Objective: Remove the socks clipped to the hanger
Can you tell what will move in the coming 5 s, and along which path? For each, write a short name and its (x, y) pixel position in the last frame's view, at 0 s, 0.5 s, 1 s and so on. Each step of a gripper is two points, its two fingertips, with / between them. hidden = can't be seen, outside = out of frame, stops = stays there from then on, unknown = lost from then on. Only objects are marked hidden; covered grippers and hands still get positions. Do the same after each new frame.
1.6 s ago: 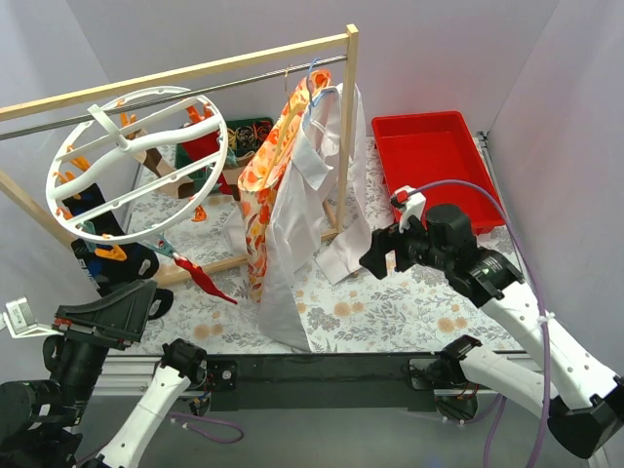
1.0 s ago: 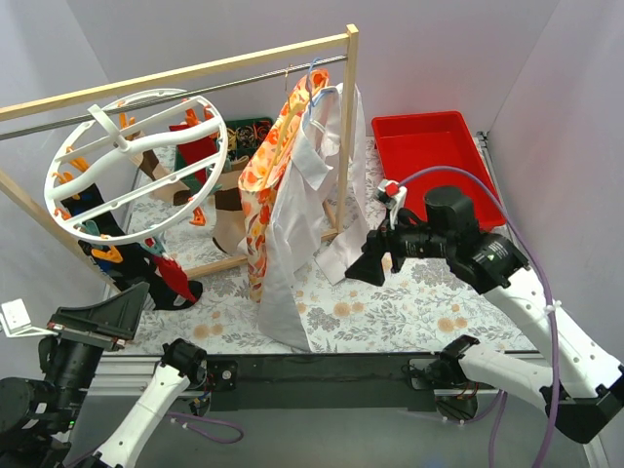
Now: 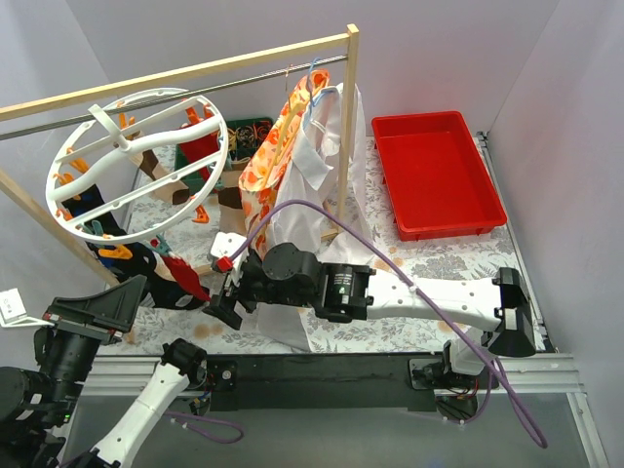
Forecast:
red sock: (184, 278) (183, 276) (184, 277) (197, 292) (212, 304) stops
black sock with blue marks: (142, 277) (138, 278) (133, 279) (127, 280) (134, 288) (135, 283) (135, 282) (133, 281) (128, 282) (131, 281) (134, 281)
robot's left gripper: (133, 281)/(141, 275) (137, 280)/(146, 274) (135, 285)/(143, 280) (151, 292)/(164, 288) (159, 293)/(167, 297) (160, 278)/(172, 269) (184, 296)/(189, 294) (225, 310)/(226, 312) (220, 314)/(220, 314) (220, 314)/(220, 314) (225, 311)/(225, 311)
robot's right gripper: (202, 309)/(217, 268) (184, 294)/(200, 262) (181, 286)/(189, 269) (189, 291)/(189, 291) (206, 307)/(206, 307) (207, 308)/(207, 308) (206, 316)/(206, 316) (205, 308)/(205, 308) (204, 309)/(208, 288) (176, 268)/(191, 231) (165, 261)/(180, 229)

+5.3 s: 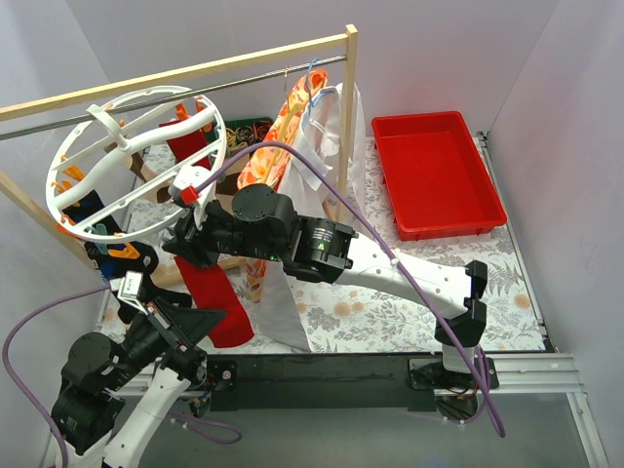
red sock: (215, 304) (215, 313) (224, 319) (240, 325) (245, 324) (295, 297) (380, 235) (419, 203) stops
robot's left gripper: (225, 311)/(225, 311) (223, 313)/(223, 313) (225, 313)/(225, 313) (242, 320)/(242, 320) (245, 318)/(246, 320) (223, 308)/(227, 313) (209, 291)/(215, 292) (189, 288)/(194, 290) (153, 299)/(157, 300) (125, 295)/(129, 296) (131, 289)/(135, 289)
robot's right gripper: (163, 244)/(169, 232) (169, 250)/(176, 238) (203, 301)/(217, 259) (250, 353)/(243, 312) (241, 329)/(241, 329) (281, 313)/(281, 313) (382, 236)/(382, 236) (424, 196)/(424, 196) (415, 189)/(444, 193) (382, 190)/(419, 187) (333, 265)/(359, 234)

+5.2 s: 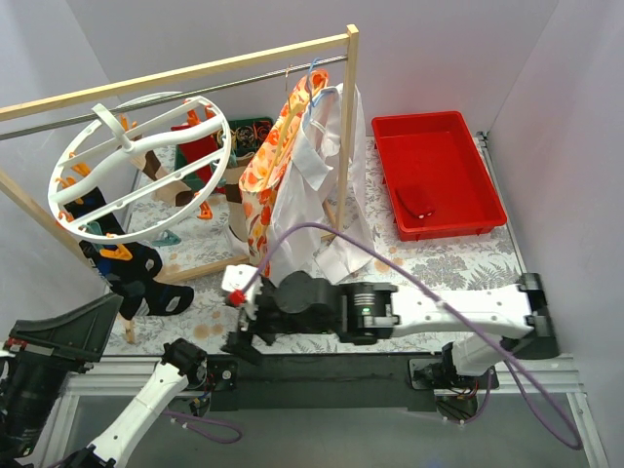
black sock with blue marks: (132, 281) (125, 281) (122, 283) (118, 285) (114, 287) (143, 302) (174, 317) (193, 319) (211, 321) stops
robot's left gripper: (114, 293)/(117, 294) (102, 308)/(103, 309) (107, 309)/(108, 310) (95, 319)/(96, 320) (91, 325)/(92, 326) (100, 323)/(100, 323) (125, 299)/(126, 298) (146, 281)/(149, 278) (173, 284)/(175, 281) (200, 291)/(201, 290) (202, 290)/(202, 290)
robot's right gripper: (217, 344)/(230, 299) (142, 316)/(170, 279) (136, 307)/(166, 277) (119, 302)/(144, 276) (119, 292)/(121, 291) (151, 304)/(151, 304) (192, 320)/(192, 320) (219, 330)/(219, 330) (224, 335)/(224, 335) (220, 336)/(220, 336) (216, 338)/(216, 338)

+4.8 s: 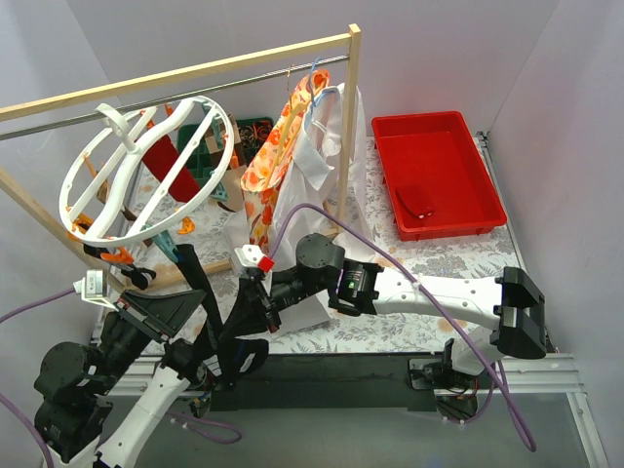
black sock with blue marks: (215, 322) (211, 312) (207, 313) (204, 311) (201, 310) (201, 310) (195, 316) (182, 318) (172, 307) (177, 306) (227, 312)
robot's left gripper: (203, 290)/(204, 290) (199, 291)/(199, 291) (197, 291)/(197, 291) (197, 290)/(197, 290) (198, 291)/(198, 291) (199, 291)/(199, 291) (196, 299)/(196, 299) (153, 302)/(153, 302) (160, 286)/(160, 286) (170, 283)/(170, 283) (163, 286)/(166, 285)
robot's right gripper: (218, 338)/(218, 338) (215, 342)/(209, 313) (186, 286)/(198, 254) (168, 269)/(184, 243) (157, 246)/(175, 227) (157, 236)/(169, 225) (166, 233)/(169, 230) (177, 257)/(194, 235) (209, 337)/(204, 294) (185, 346)/(182, 324) (220, 342)/(220, 342)

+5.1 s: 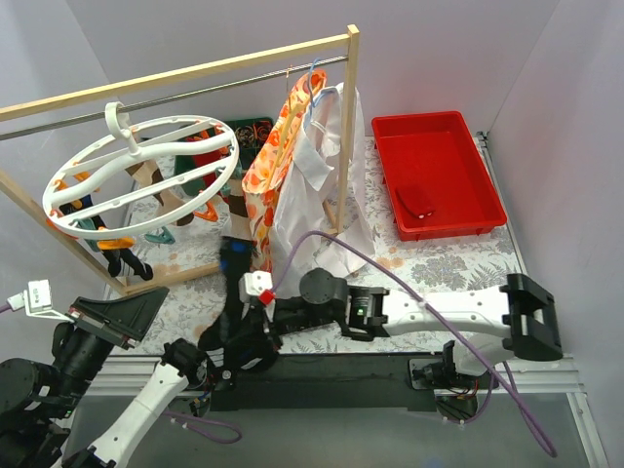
black sock with blue marks: (237, 312) (311, 300) (366, 239) (410, 186) (410, 182) stops
robot's left gripper: (161, 286)/(165, 285) (155, 287)/(159, 286) (155, 286)/(159, 285) (153, 284)/(157, 282) (123, 294)/(125, 294) (118, 291)/(121, 291) (129, 286)/(133, 285) (100, 297)/(102, 297) (86, 306)/(87, 307) (112, 267)/(120, 264) (109, 245)/(121, 240)
robot's right gripper: (227, 341)/(227, 341) (317, 289)/(317, 289) (374, 215)/(374, 215) (431, 161)/(431, 161) (418, 157)/(447, 160) (383, 175)/(419, 171) (335, 279)/(354, 245) (248, 347)/(250, 303) (149, 315)/(162, 272) (178, 335)/(188, 294) (199, 369)/(197, 319)

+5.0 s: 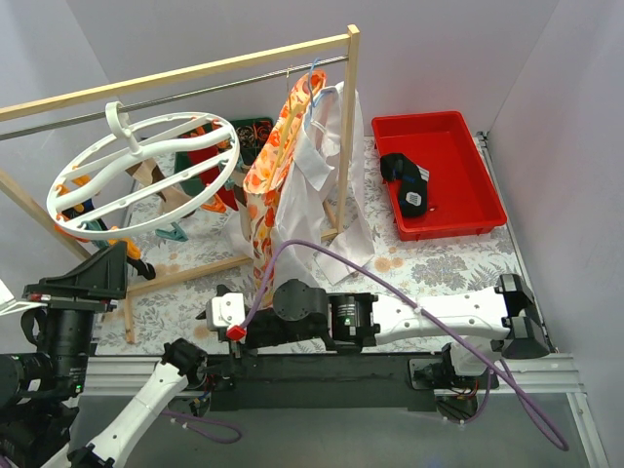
white round clip hanger: (142, 175) (146, 173) (150, 171) (151, 161) (149, 170) (151, 170) (146, 173) (171, 168) (192, 164) (187, 162) (185, 162)
robot's left gripper: (109, 246)/(121, 241) (126, 235)/(127, 235) (173, 221)/(173, 221) (221, 203)/(221, 203) (153, 233)/(156, 239) (122, 260)/(132, 257) (140, 244)/(157, 239) (188, 210)/(193, 209) (202, 213)/(208, 212) (151, 253)/(161, 258) (145, 196)/(163, 207)
robot's right gripper: (198, 369)/(196, 319) (213, 369)/(212, 319) (220, 354)/(225, 306) (215, 338)/(226, 292) (207, 336)/(218, 293) (207, 336)/(218, 292) (211, 337)/(222, 292) (213, 335)/(225, 290) (193, 322)/(207, 280) (199, 327)/(211, 285) (217, 335)/(226, 291)

